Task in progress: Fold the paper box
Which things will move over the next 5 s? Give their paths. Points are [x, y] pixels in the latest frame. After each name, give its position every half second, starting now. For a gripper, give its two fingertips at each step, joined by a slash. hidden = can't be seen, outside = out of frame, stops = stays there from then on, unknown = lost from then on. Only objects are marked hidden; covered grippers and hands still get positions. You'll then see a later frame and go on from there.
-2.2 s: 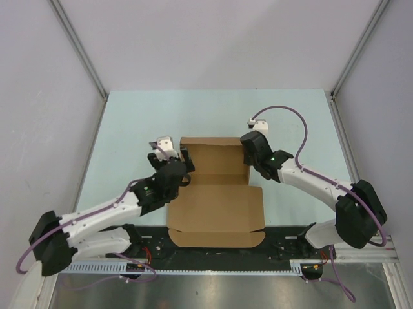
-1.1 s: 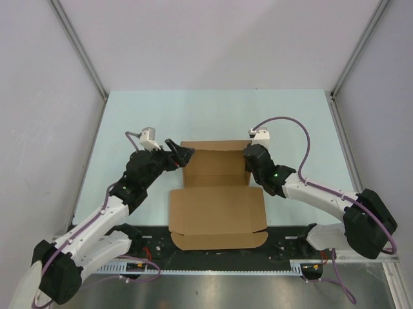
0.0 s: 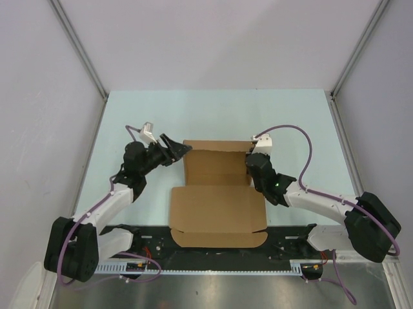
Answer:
brown cardboard box: [218, 198] [217, 196] [215, 197] [213, 200] [214, 202] [214, 203] [212, 203] [212, 203] [212, 203] [212, 203] [211, 200]
robot's left gripper: [183, 151]/[191, 147] [185, 148]/[190, 145] [186, 147]/[188, 146] [186, 147]/[188, 146] [186, 148]/[188, 147] [185, 149]/[188, 148] [186, 150]/[188, 149] [183, 152]/[190, 148] [172, 138]/[180, 133] [145, 138]/[156, 130] [142, 137]/[153, 128]
robot's right gripper: [252, 157]/[253, 157] [253, 158]/[253, 157] [251, 166]/[259, 165] [246, 165]/[267, 161] [241, 164]/[262, 157] [245, 159]/[260, 160] [249, 165]/[265, 166] [225, 154]/[248, 144] [213, 172]/[229, 154] [214, 165]/[218, 159] [218, 156]/[218, 156]

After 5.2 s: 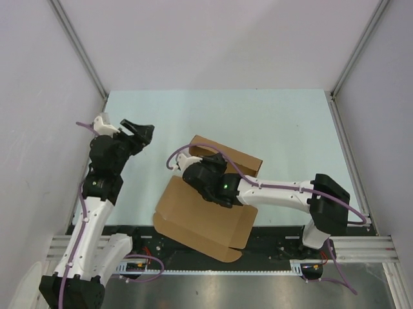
brown cardboard box: [210, 199] [216, 137] [211, 149] [209, 147] [207, 146] [204, 146] [204, 146] [206, 147] [212, 148] [218, 149] [221, 147]
robot's left gripper: [139, 134]/[151, 125] [122, 107]/[134, 97] [136, 125]/[146, 115] [138, 133]/[149, 123] [144, 147]/[156, 139] [162, 169]/[173, 164] [177, 184]/[190, 179] [178, 192]/[191, 188] [187, 182]/[187, 182] [186, 177]/[186, 177] [189, 175]/[189, 175]
robot's right gripper: [220, 153]/[220, 153] [266, 113]/[266, 113] [266, 164]/[266, 164] [245, 160]/[261, 171] [261, 134]/[283, 137] [246, 146]/[263, 144] [250, 171]/[258, 170] [247, 180]/[256, 180] [243, 185]/[259, 185] [247, 171]/[262, 171] [246, 175]/[255, 174]

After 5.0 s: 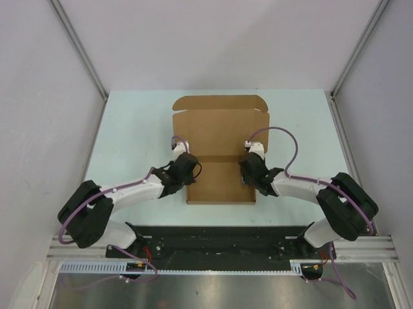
robot's right gripper: [246, 175]/[255, 174] [251, 169]/[254, 169] [253, 169]/[253, 169] [251, 168]/[259, 168] [250, 178]/[254, 177] [251, 178]/[251, 178] [251, 178]/[251, 178] [251, 178]/[251, 178] [251, 179]/[251, 179] [251, 179]/[251, 179] [243, 183]/[260, 180]

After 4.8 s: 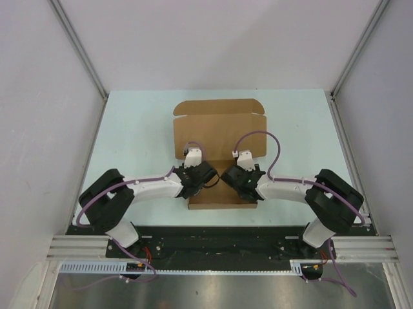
robot's left gripper: [188, 180]/[192, 180] [184, 175]/[196, 174] [171, 166]/[186, 164] [144, 142]/[159, 135] [146, 144]/[161, 138] [140, 144]/[155, 137] [138, 143]/[154, 135] [150, 135]/[166, 130] [158, 134]/[170, 130] [166, 128]/[173, 126] [172, 127]/[174, 127]
robot's right gripper: [246, 184]/[257, 182] [242, 179]/[263, 176] [263, 149]/[287, 152] [271, 112]/[285, 117] [259, 118]/[269, 119] [253, 121]/[261, 121] [257, 121]/[257, 121] [251, 120]/[251, 120] [251, 122]/[251, 122] stops

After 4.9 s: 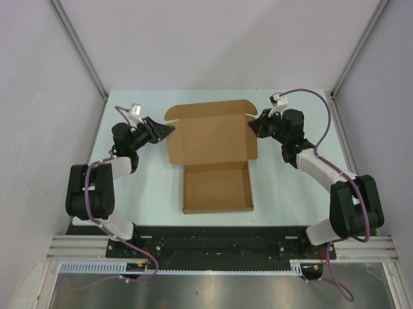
brown cardboard box: [214, 153] [217, 154] [215, 166] [215, 171] [215, 167] [214, 173] [213, 182] [210, 187] [213, 188] [218, 187] [219, 190]
robot's left gripper: [172, 128]/[174, 127] [179, 125]/[179, 125] [181, 133]/[181, 133] [180, 141]/[180, 141] [182, 135]/[182, 135] [180, 146]/[180, 146] [181, 153]/[181, 153] [180, 169]/[180, 169] [181, 176]/[182, 176] [183, 181]/[184, 181] [185, 188]/[190, 189]
robot's right gripper: [249, 123]/[249, 123] [252, 123]/[252, 123] [251, 135]/[251, 135] [250, 143]/[250, 143] [250, 138]/[250, 138] [248, 147]/[248, 147] [249, 159]/[249, 159] [246, 173]/[246, 173] [228, 188]/[251, 183] [223, 204]/[249, 191] [229, 171]/[257, 163]

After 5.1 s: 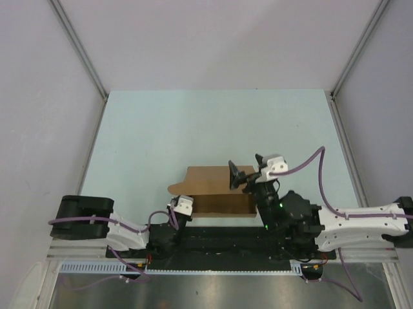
brown cardboard box: [219, 191] [221, 190] [222, 196] [223, 199] [223, 200] [223, 200] [223, 197] [222, 184] [220, 169] stops
robot's left gripper: [186, 190]/[191, 191] [184, 195]/[195, 199] [197, 209]/[208, 216] [175, 200]/[187, 203] [164, 190]/[184, 185] [180, 186]/[197, 184] [189, 196]/[198, 195] [190, 178]/[198, 176] [189, 165]/[197, 163] [173, 136]/[185, 132] [198, 198]/[200, 198]
robot's right gripper: [230, 161]/[255, 154] [224, 189]/[230, 186] [222, 190]/[229, 187] [224, 197]/[231, 193] [242, 170]/[264, 169] [244, 186]/[262, 188] [246, 188]/[255, 189] [244, 173]/[253, 175] [241, 159]/[253, 162] [254, 126]/[271, 131] [241, 130]/[249, 132]

